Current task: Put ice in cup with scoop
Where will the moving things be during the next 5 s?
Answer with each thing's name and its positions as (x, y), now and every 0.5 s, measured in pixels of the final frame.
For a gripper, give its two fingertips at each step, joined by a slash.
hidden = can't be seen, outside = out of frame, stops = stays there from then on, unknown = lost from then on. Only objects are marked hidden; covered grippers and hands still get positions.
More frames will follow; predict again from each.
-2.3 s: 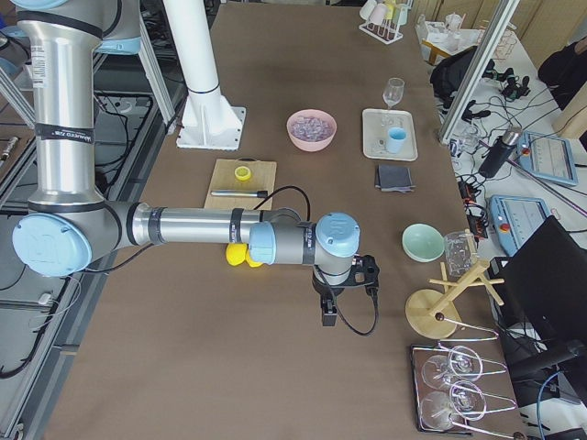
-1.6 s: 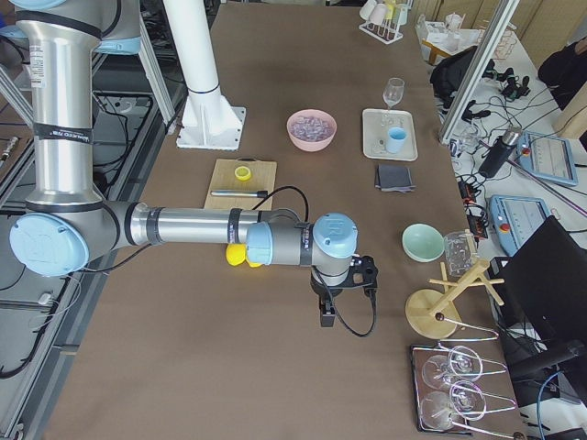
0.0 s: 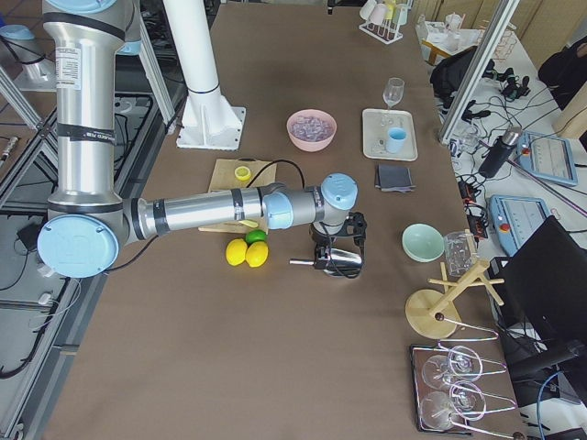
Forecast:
metal scoop: (334, 262) (334, 262) (334, 262) (334, 262) (334, 261) (336, 250) (344, 226) (358, 191) (337, 166) (317, 144) (322, 137)
robot's left gripper: (333, 9)/(330, 15) (339, 24)/(333, 29) (337, 47)/(325, 50) (334, 58)/(321, 59) (331, 70)/(316, 70) (329, 84)/(313, 85) (334, 100)/(316, 100) (332, 110)/(312, 110) (324, 120)/(305, 120) (321, 126)/(302, 126) (321, 127)/(302, 127)
robot's right gripper: (315, 238)/(316, 265) (306, 247)/(308, 273) (302, 251)/(304, 275) (301, 252)/(302, 275) (301, 259)/(302, 269) (302, 256)/(303, 262) (309, 230)/(310, 235) (330, 204)/(334, 209) (321, 181)/(327, 183) (312, 164)/(318, 165) (316, 159)/(322, 159)

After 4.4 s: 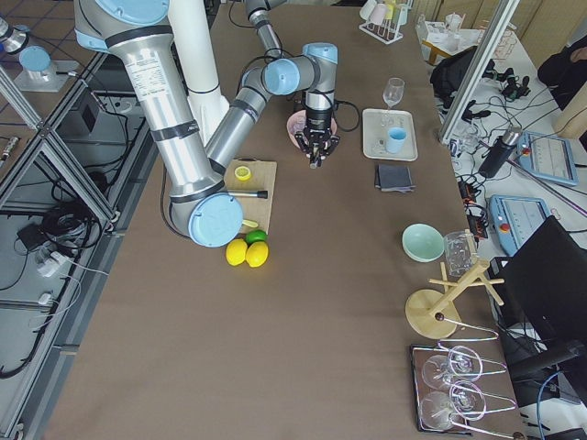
metal scoop: (316, 145) (321, 138) (323, 131) (319, 127) (314, 132) stops
robot's right gripper: (312, 165)/(318, 166) (314, 160)/(321, 160) (325, 146)/(331, 147) (317, 137)/(322, 138) (311, 141)/(317, 142) (313, 139)/(318, 139) (314, 137)/(319, 137) (313, 136)/(318, 137) (305, 137)/(310, 137) (303, 142)/(308, 142) (305, 146)/(310, 147)

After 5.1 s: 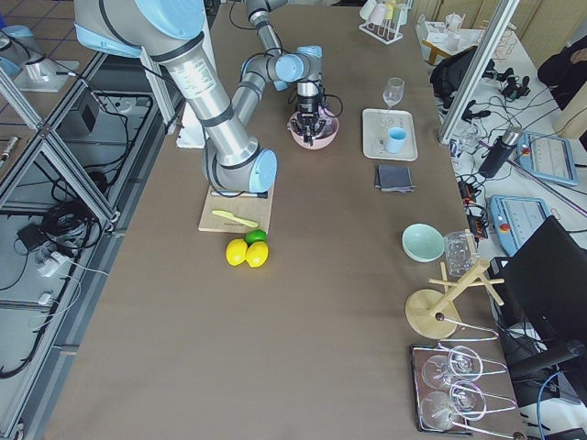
metal scoop: (314, 129) (316, 128) (318, 126) (325, 120) (339, 104) (352, 110) (364, 119) (376, 129) (379, 127) (381, 124) (383, 121)
robot's left gripper: (322, 128)/(303, 129) (323, 128)/(303, 128) (323, 128)/(303, 128) (323, 128)/(303, 128) (323, 125)/(303, 126) (324, 124)/(304, 124) (331, 115)/(312, 116) (334, 88)/(316, 92) (342, 60)/(326, 66) (342, 43)/(329, 49) (337, 20)/(329, 29)
robot's right gripper: (305, 146)/(310, 146) (306, 147)/(310, 148) (303, 148)/(308, 149) (309, 144)/(314, 145) (324, 130)/(328, 132) (328, 117)/(333, 118) (338, 131)/(342, 133) (348, 145)/(352, 148) (356, 137)/(359, 141) (361, 130)/(364, 133) (360, 124)/(362, 127)

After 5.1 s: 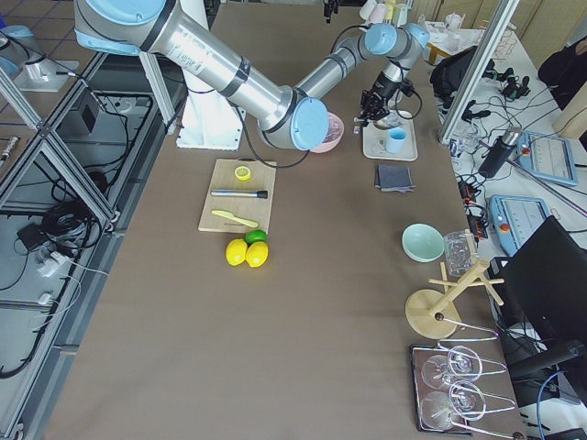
metal scoop: (383, 121) (384, 122) (385, 123) (385, 124) (384, 122) (379, 136) (372, 160) (365, 184) (356, 210) (343, 236) (332, 261)
robot's left gripper: (336, 15)/(329, 24) outside/(325, 3) outside stops
robot's right gripper: (360, 123)/(363, 126) (361, 127)/(364, 131) (363, 124)/(366, 128) (363, 123)/(366, 126) (363, 122)/(366, 125) (361, 123)/(364, 127) (348, 140)/(351, 144) (335, 182)/(337, 186) (318, 221)/(319, 226) (309, 250)/(309, 255) (299, 255)/(298, 261)

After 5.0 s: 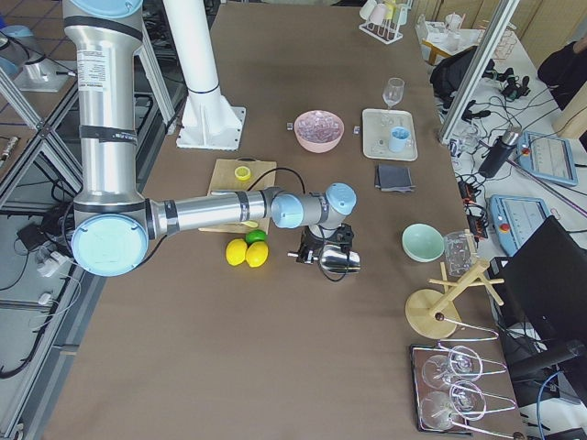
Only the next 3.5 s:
robot's right gripper: (299, 255)/(299, 260) (297, 258)/(296, 263) (300, 249)/(299, 267) (328, 237)/(328, 261) (340, 240)/(344, 270) (302, 279)/(304, 314) (298, 284)/(299, 320) (297, 284)/(298, 320)

